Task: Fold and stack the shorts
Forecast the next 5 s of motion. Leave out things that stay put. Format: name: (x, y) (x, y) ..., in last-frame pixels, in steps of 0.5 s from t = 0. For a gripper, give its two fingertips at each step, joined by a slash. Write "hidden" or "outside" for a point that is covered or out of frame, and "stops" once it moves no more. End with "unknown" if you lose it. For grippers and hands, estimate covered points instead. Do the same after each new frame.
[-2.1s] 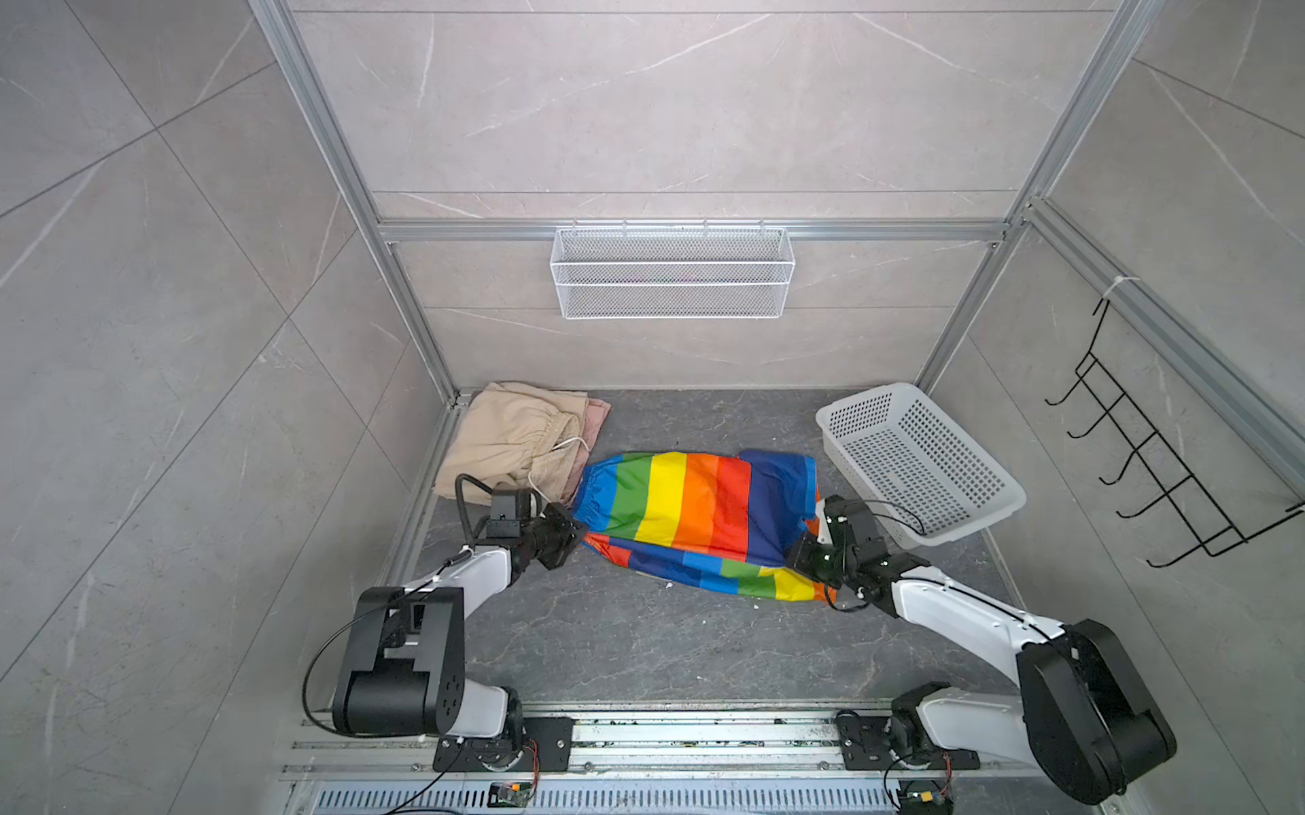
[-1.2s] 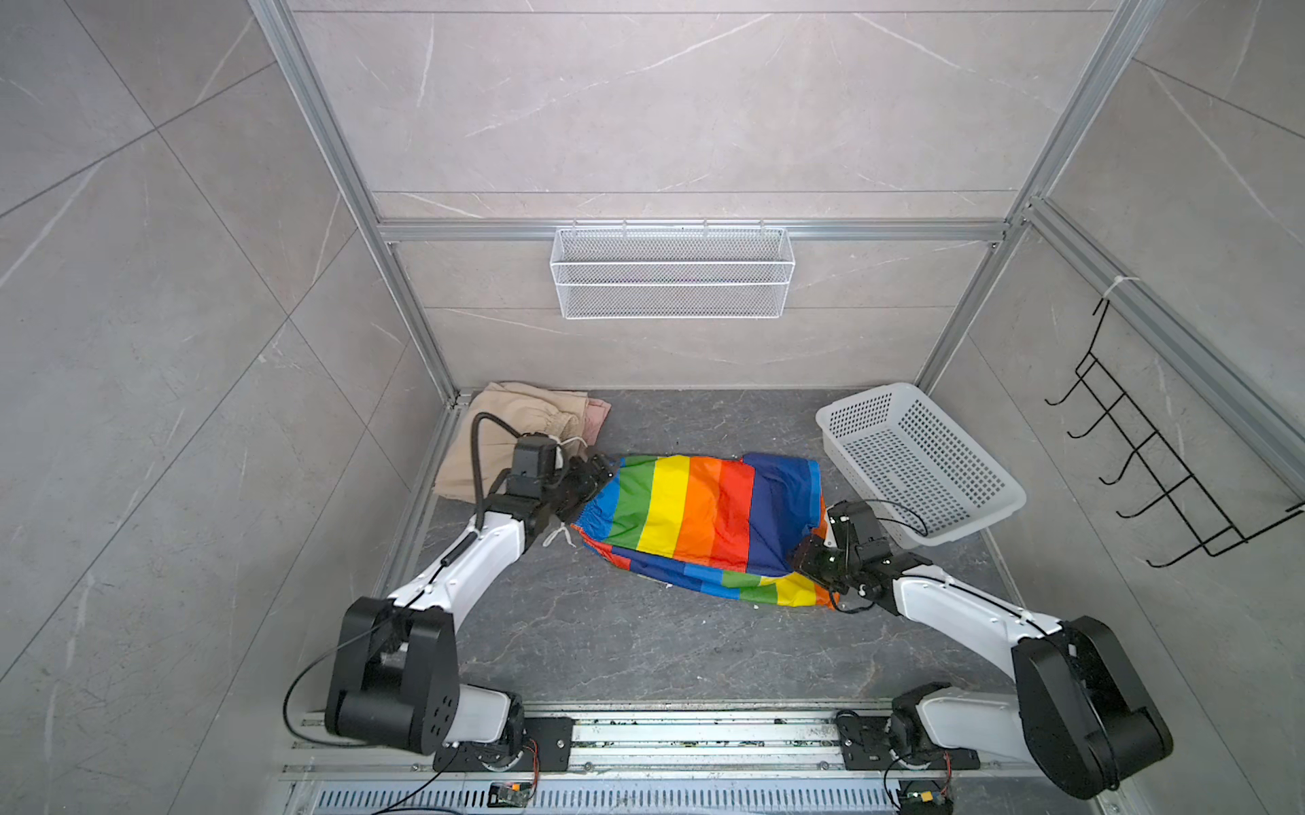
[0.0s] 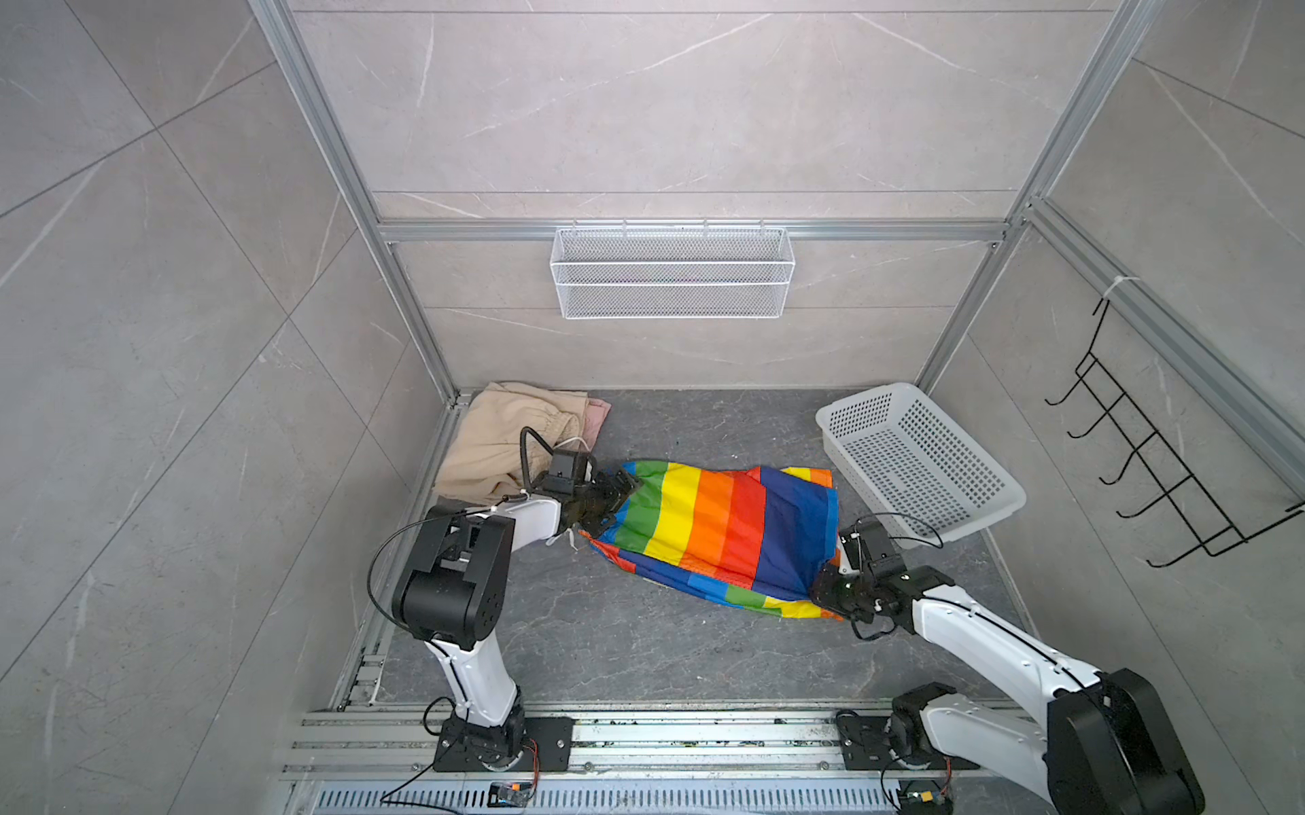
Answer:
rainbow striped shorts: (728, 534) (714, 530) (710, 529) (710, 528) (720, 522) (732, 517) (734, 515) (722, 510) (703, 507) (712, 518) (717, 529)
robot's left gripper: (614, 517)/(639, 484) (599, 515)/(627, 482) (541, 519)/(572, 484) (569, 543)/(599, 513) (583, 541)/(615, 516) (598, 534)/(632, 515) (628, 532)/(629, 532) (609, 505)/(611, 505) (608, 458)/(610, 459) (689, 490)/(691, 491) (724, 515)/(731, 517)
robot's right gripper: (808, 590)/(824, 598) (801, 557)/(850, 575) (780, 554)/(828, 569) (771, 544)/(816, 558) (779, 535)/(823, 551) (786, 526)/(830, 544) (783, 522)/(825, 540) (774, 517)/(816, 534) (737, 519)/(780, 531) (727, 516)/(768, 530) (728, 522)/(767, 538)

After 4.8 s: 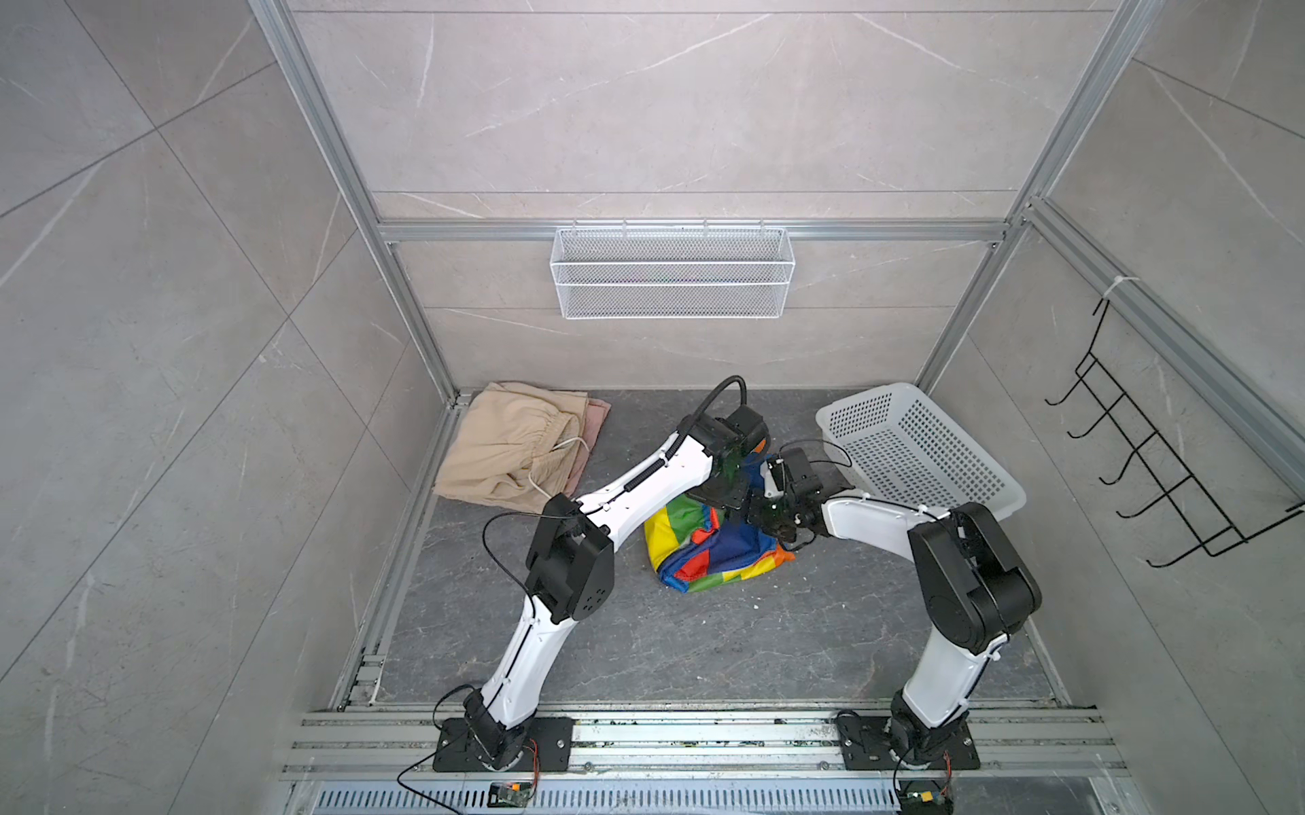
rainbow striped shorts: (716, 528) (720, 530) (720, 526) (721, 526) (722, 526) (705, 524) (610, 483) (582, 451) (534, 427) (521, 437) (520, 444)
robot's left gripper: (719, 502)/(721, 503) (734, 507)/(762, 513) (660, 456)/(702, 447) (655, 547)/(691, 528) (663, 536)/(681, 531) (655, 517)/(656, 517) (578, 440)/(579, 441) (547, 414)/(548, 414) (490, 405)/(491, 405) (470, 443)/(476, 441) (453, 401)/(501, 389)
robot's right gripper: (723, 513)/(762, 527) (769, 520)/(808, 542) (741, 494)/(780, 511) (709, 523)/(747, 539) (731, 500)/(767, 519) (739, 503)/(776, 522) (733, 505)/(770, 523) (731, 502)/(768, 520) (725, 490)/(761, 508) (709, 498)/(745, 515) (744, 480)/(788, 493)

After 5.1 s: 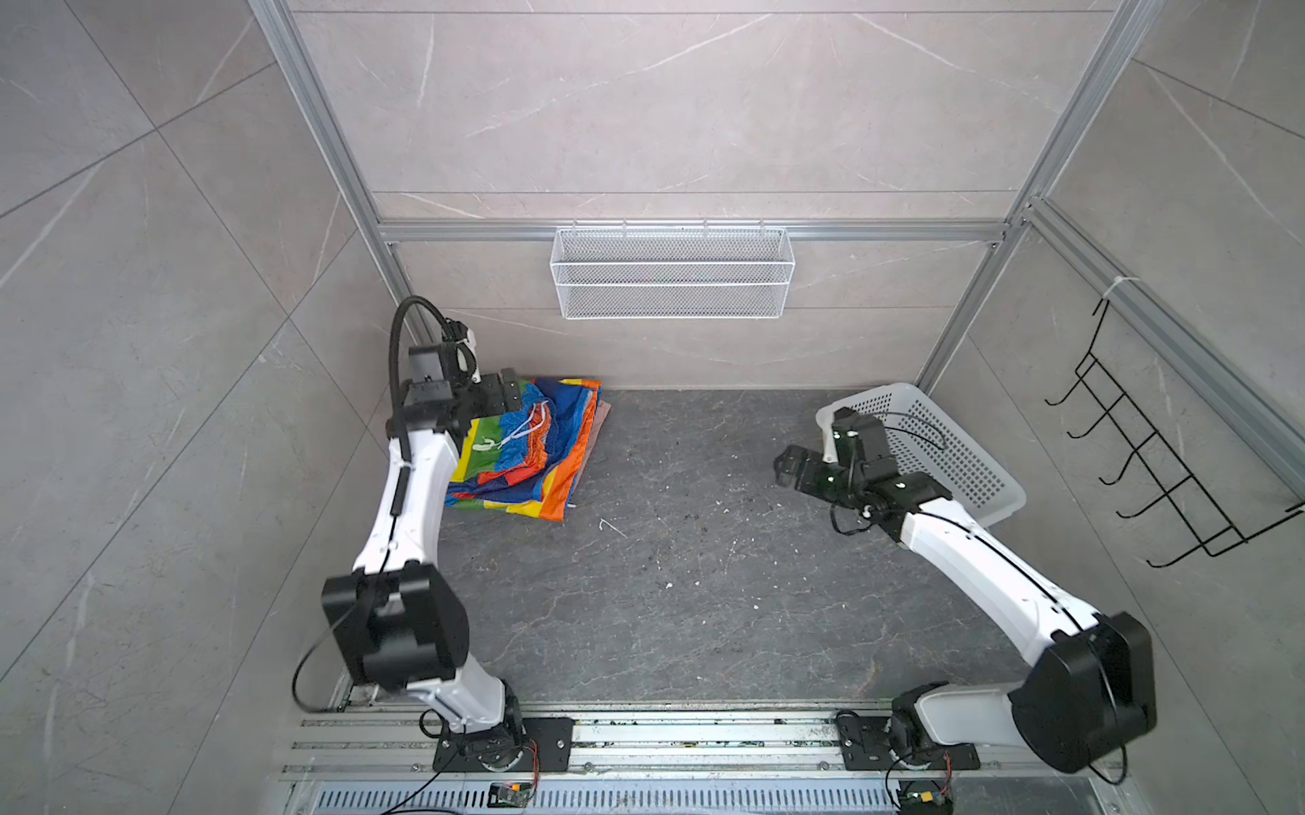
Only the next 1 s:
robot's left gripper: (462, 393)/(513, 383) (468, 521)/(518, 505) (478, 528)/(527, 516)
robot's right gripper: (774, 464)/(820, 480) (843, 494)/(898, 507) (845, 497)/(900, 509)

